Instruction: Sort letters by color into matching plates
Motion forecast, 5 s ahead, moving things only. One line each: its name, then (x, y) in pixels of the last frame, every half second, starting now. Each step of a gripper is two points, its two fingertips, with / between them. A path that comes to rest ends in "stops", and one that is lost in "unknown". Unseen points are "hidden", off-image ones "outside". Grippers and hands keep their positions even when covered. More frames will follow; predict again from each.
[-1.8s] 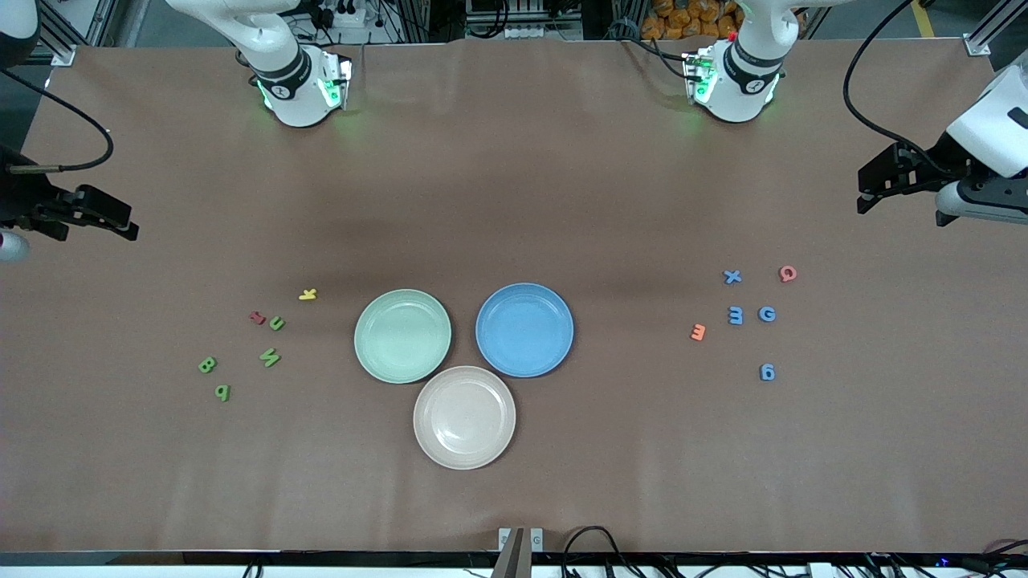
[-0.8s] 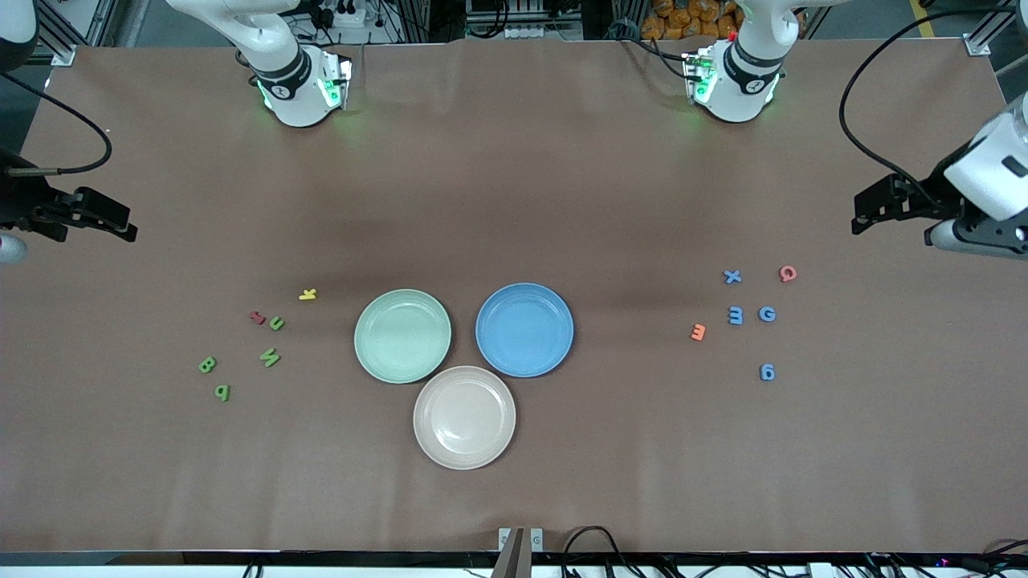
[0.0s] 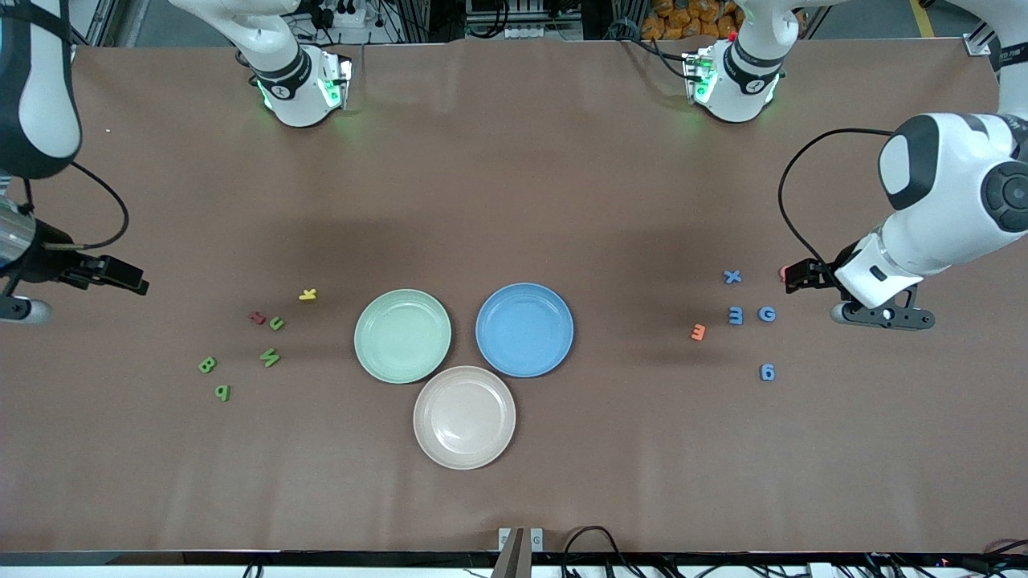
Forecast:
robot's left gripper: (789, 290)/(840, 295) (768, 302)/(815, 306) (748, 306)/(791, 310) (748, 313)/(789, 319) (751, 318)/(791, 325) (755, 320)/(786, 326) (764, 316)/(779, 319) (767, 319)/(782, 321) (731, 328)/(747, 329) (666, 322)/(681, 320) (611, 314)/(626, 311)
robot's right gripper: (91, 284)/(144, 289) (122, 300)/(164, 311) (139, 309)/(169, 335) (164, 323)/(184, 357) (174, 332)/(193, 365) (183, 343)/(201, 375) (186, 350)/(204, 381) (196, 355)/(212, 383) (202, 363)/(210, 377) (203, 366)/(209, 375) (223, 360)/(231, 367)

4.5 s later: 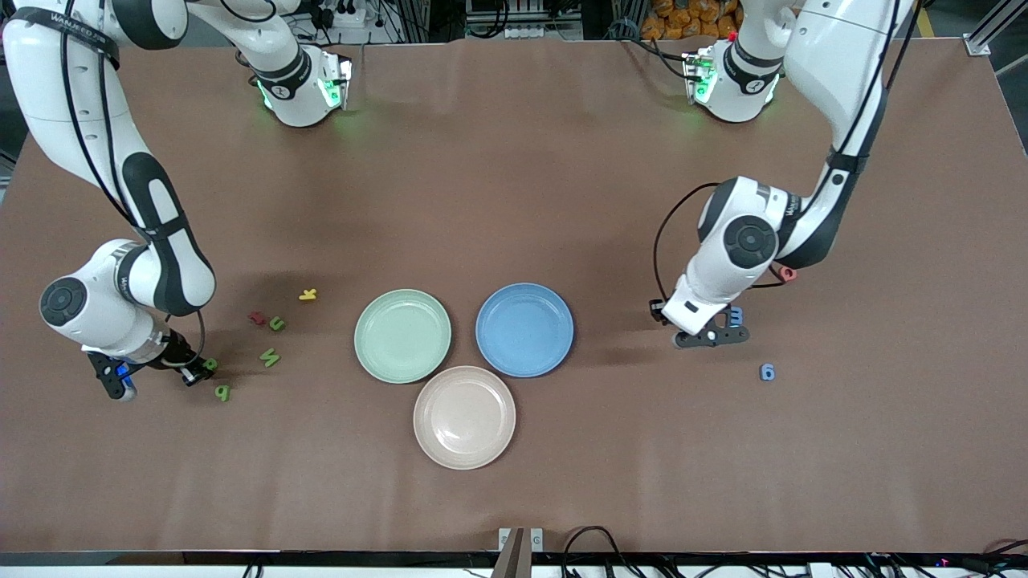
green letter B: (209, 364) hidden hidden hidden (394, 334) stops
robot's left gripper: (664, 322)/(679, 320) (608, 314)/(623, 311) (555, 303)/(569, 298) (527, 300)/(546, 294) (531, 307)/(572, 299) (574, 314)/(615, 308) (625, 307)/(667, 304) (666, 292)/(708, 294) (693, 285)/(735, 289) (710, 277)/(751, 281) (711, 273)/(751, 276)
robot's right gripper: (203, 366)/(209, 374) (224, 359)/(232, 367) (268, 356)/(279, 362) (335, 346)/(348, 349) (375, 331)/(392, 333) (332, 343)/(374, 346) (271, 354)/(314, 362) (242, 349)/(277, 371) (233, 346)/(258, 378) (245, 352)/(266, 385) (254, 350)/(274, 380)

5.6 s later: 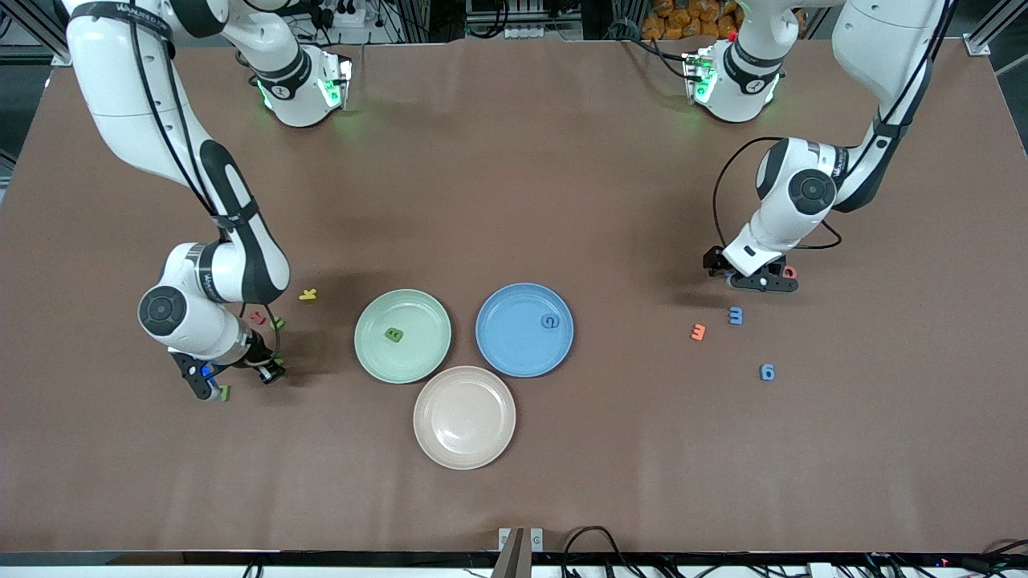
green letter N: (273, 360) hidden hidden hidden hidden (406, 342) (413, 344) stops
robot's left gripper: (711, 273)/(751, 276) (720, 278)/(744, 279) (722, 280)/(737, 281) (686, 291)/(702, 292) (651, 300)/(667, 299) (614, 308)/(629, 305) (577, 311)/(592, 307) (540, 314)/(554, 310) (521, 307)/(535, 303) (520, 309)/(556, 299) (561, 326)/(601, 316)
robot's right gripper: (270, 356)/(281, 371) (272, 358)/(280, 368) (279, 354)/(291, 361) (295, 348)/(309, 353) (354, 338)/(369, 340) (384, 330)/(400, 331) (359, 332)/(402, 335) (314, 339)/(358, 347) (272, 348)/(312, 360) (248, 333)/(285, 349) (251, 321)/(285, 338)

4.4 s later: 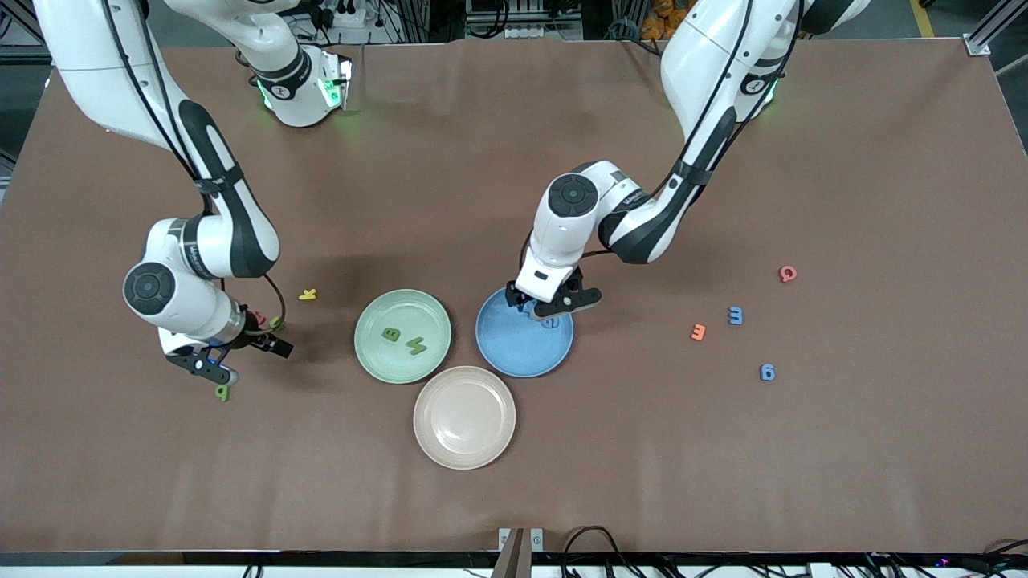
robot's left gripper: (519, 308)/(552, 298) (551, 323)/(591, 313) (613, 349)/(655, 339) (664, 358)/(707, 352) (717, 365)/(762, 366) (743, 377)/(787, 381) (744, 376)/(787, 382) (755, 376)/(798, 382) (757, 377)/(788, 381) (769, 379)/(781, 381) (745, 378)/(758, 379)
robot's right gripper: (250, 336)/(287, 352) (249, 322)/(284, 338) (258, 315)/(289, 336) (263, 309)/(292, 331) (265, 311)/(291, 331) (269, 315)/(291, 332) (273, 319)/(287, 330) (276, 321)/(284, 327) (272, 318)/(283, 321) (282, 329)/(294, 331) (327, 338)/(339, 339)

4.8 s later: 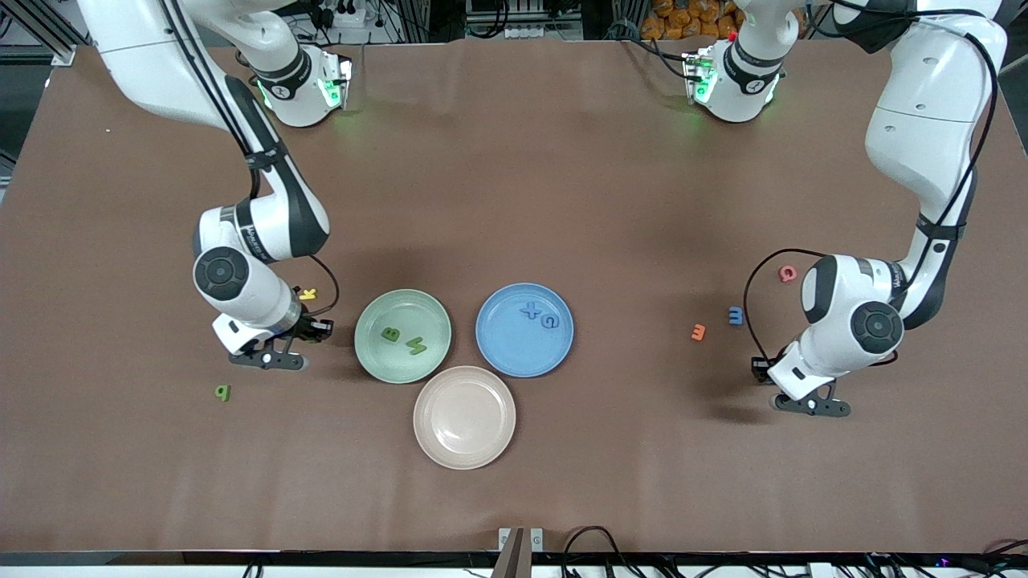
robot's left gripper: (762, 379)/(774, 381) (724, 372)/(736, 372) (671, 354)/(684, 353) (622, 336)/(634, 334) (572, 313)/(584, 311) (541, 308)/(554, 305) (525, 311)/(554, 303) (548, 321)/(590, 313) (600, 334)/(643, 329) (658, 331)/(702, 331) (692, 322)/(734, 327)
robot's right gripper: (306, 336)/(318, 337) (370, 335)/(382, 335) (389, 334)/(416, 333) (332, 352)/(376, 349) (262, 371)/(306, 366) (202, 377)/(247, 368) (182, 387)/(228, 377) (182, 396)/(227, 386) (190, 402)/(234, 393) (194, 404)/(233, 396) (199, 403)/(234, 395)

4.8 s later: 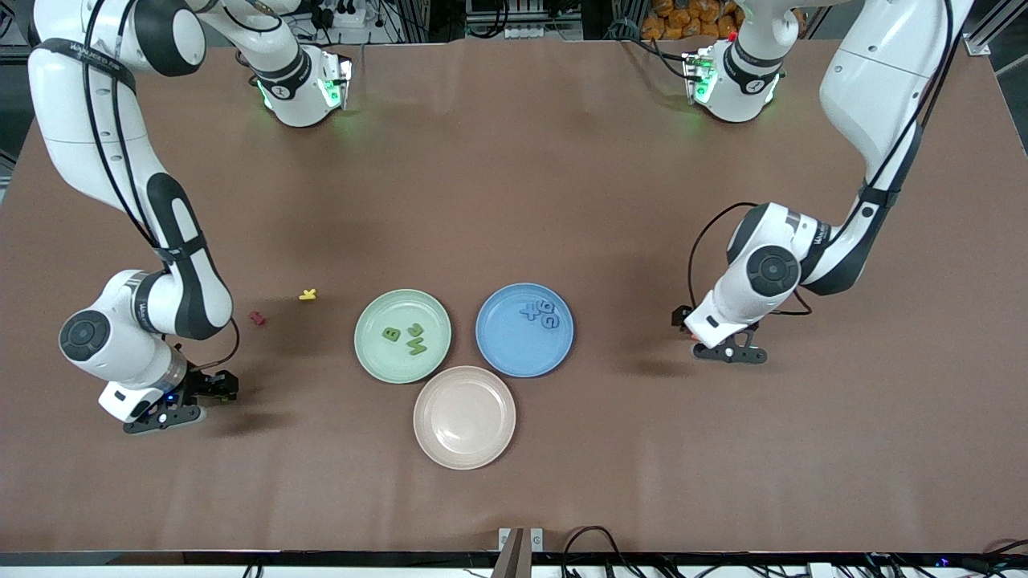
robot's left gripper: (682, 328)/(725, 332) (701, 318)/(744, 322) (710, 318)/(753, 321) (716, 316)/(758, 320) (715, 316)/(754, 320) (726, 319)/(738, 321) (715, 325)/(727, 326) (680, 325)/(692, 325) (623, 312)/(635, 311) (572, 303)/(584, 302) (530, 305)/(542, 303)
robot's right gripper: (197, 404)/(233, 396) (203, 401)/(236, 394) (204, 401)/(236, 394) (205, 397)/(233, 391) (204, 395)/(230, 389) (205, 396)/(231, 390) (209, 397)/(233, 392) (213, 397)/(232, 393) (216, 397)/(229, 394) (214, 397)/(227, 394) (233, 384)/(246, 384)

